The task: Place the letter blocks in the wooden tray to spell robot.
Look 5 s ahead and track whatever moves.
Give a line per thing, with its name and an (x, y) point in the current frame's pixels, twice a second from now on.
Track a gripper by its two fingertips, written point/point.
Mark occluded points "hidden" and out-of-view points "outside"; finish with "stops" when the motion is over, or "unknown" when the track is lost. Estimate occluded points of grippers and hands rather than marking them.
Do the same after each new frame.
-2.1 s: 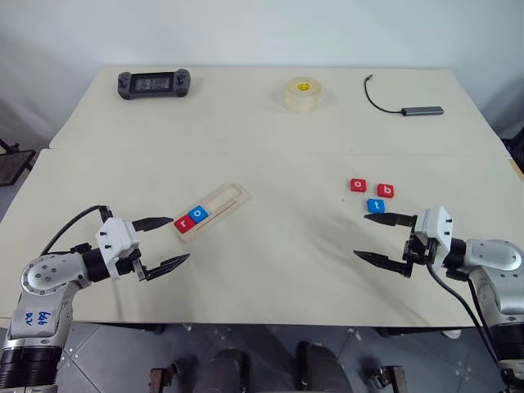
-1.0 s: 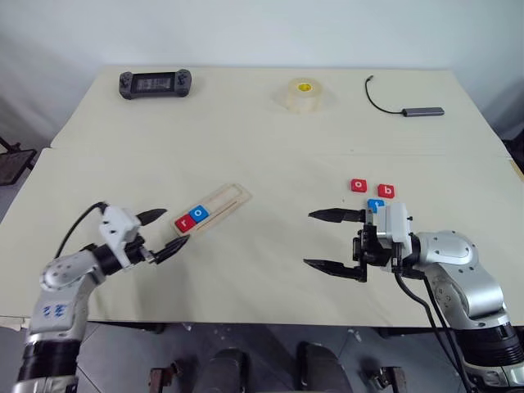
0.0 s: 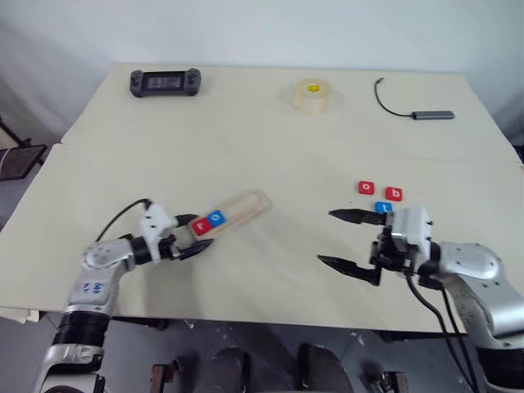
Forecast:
wooden tray: (229, 216) (309, 242) stops
red letter r block: (201, 227) (276, 238) stops
blue letter o block: (216, 219) (293, 239) stops
red letter b block: (394, 194) (392, 193) (390, 192) (389, 192) (390, 192) (387, 190) (386, 187) (388, 196) (376, 237) (376, 244) (376, 243)
red letter o block: (366, 188) (365, 187) (363, 186) (362, 186) stops
left gripper: (199, 216)/(215, 239) (279, 226)/(281, 257) (261, 219)/(266, 252) (235, 211)/(244, 245) (217, 205)/(230, 240) (215, 206)/(231, 240) (217, 206)/(234, 240) (223, 203)/(239, 238) (235, 205)/(247, 242) (234, 206)/(245, 243) (239, 211)/(248, 251)
right gripper: (328, 213)/(317, 255) (387, 249)/(368, 286) (402, 231)/(376, 260) (416, 206)/(384, 225) (414, 187)/(380, 199) (401, 181)/(375, 192) (392, 184)/(379, 189) (393, 194)/(381, 199) (387, 232)/(370, 237) (400, 223)/(376, 242) (375, 227)/(372, 256)

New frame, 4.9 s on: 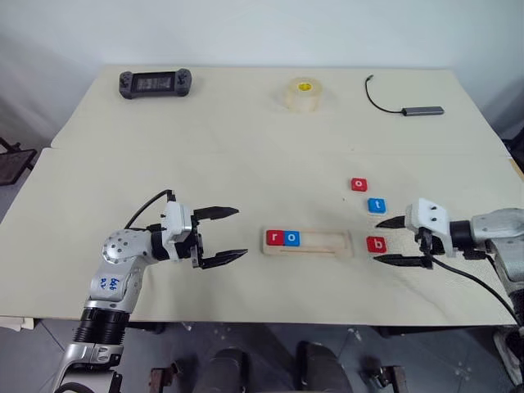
red letter b block: (376, 244) (375, 240) (334, 237) (309, 238) stops
right gripper: (375, 226)/(373, 258) (374, 232)/(372, 249) (332, 229)/(332, 246) (317, 228)/(317, 247) (371, 223)/(357, 247) (424, 233)/(396, 261) (437, 210)/(400, 230) (397, 187)/(369, 202) (373, 174)/(347, 187) (363, 178)/(346, 182) (369, 178)/(355, 180)

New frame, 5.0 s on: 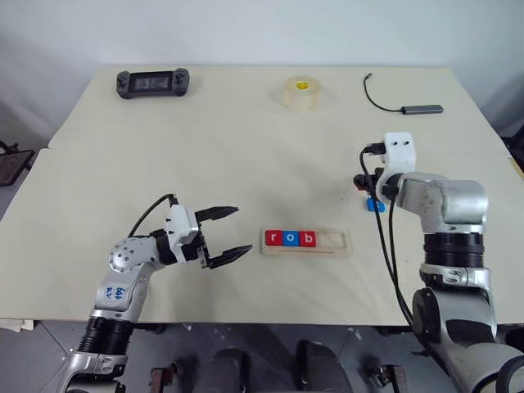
red letter o block: (363, 184) (371, 217) (378, 243) (378, 243) (380, 239) (336, 238) (325, 238) stops
left gripper: (239, 209)/(253, 246) (243, 209)/(255, 246) (246, 209)/(256, 246) (246, 211)/(256, 249) (246, 215)/(255, 256) (246, 223)/(252, 264) stops
right gripper: (369, 178)/(355, 180) (380, 206)/(360, 208) (403, 218)/(370, 228) (384, 222)/(375, 250) (377, 230)/(374, 247) (332, 229)/(333, 247) (319, 228)/(321, 246) (321, 225)/(322, 251) (348, 225)/(346, 253) (343, 231)/(342, 244) (336, 235)/(335, 240)

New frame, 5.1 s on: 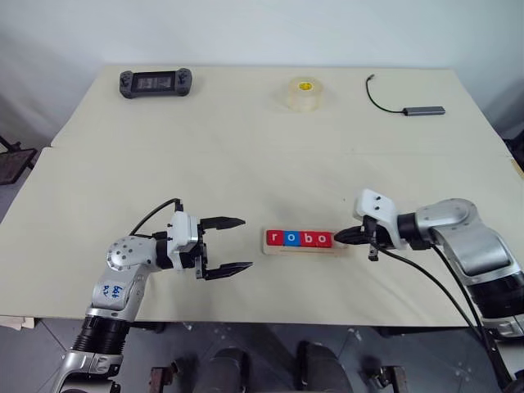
blue letter t block: hidden (381, 207) (377, 205) (379, 206) (378, 208) (380, 230) (383, 245) (382, 244) (378, 238) (358, 230) (340, 239)
left gripper: (246, 222)/(253, 263) (246, 219)/(254, 260) (249, 214)/(258, 253) (247, 215)/(257, 254) (247, 216)/(258, 255) (251, 214)/(260, 253) (252, 215)/(260, 254) (250, 217)/(258, 256) stops
right gripper: (334, 236)/(334, 239) (411, 240)/(388, 263) (427, 226)/(393, 245) (403, 205)/(376, 212) (386, 204)/(368, 209) (387, 228)/(373, 232) (393, 242)/(379, 258) (390, 236)/(380, 260) (377, 226)/(375, 248) (357, 221)/(358, 240) (339, 230)/(341, 249)

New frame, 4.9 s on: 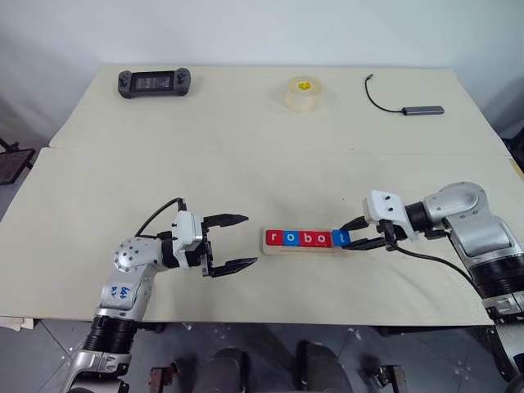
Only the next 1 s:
left gripper: (249, 218)/(258, 259) (240, 220)/(250, 260) (229, 223)/(241, 260)
right gripper: (339, 229)/(341, 247) (352, 228)/(350, 255) (368, 224)/(360, 262)

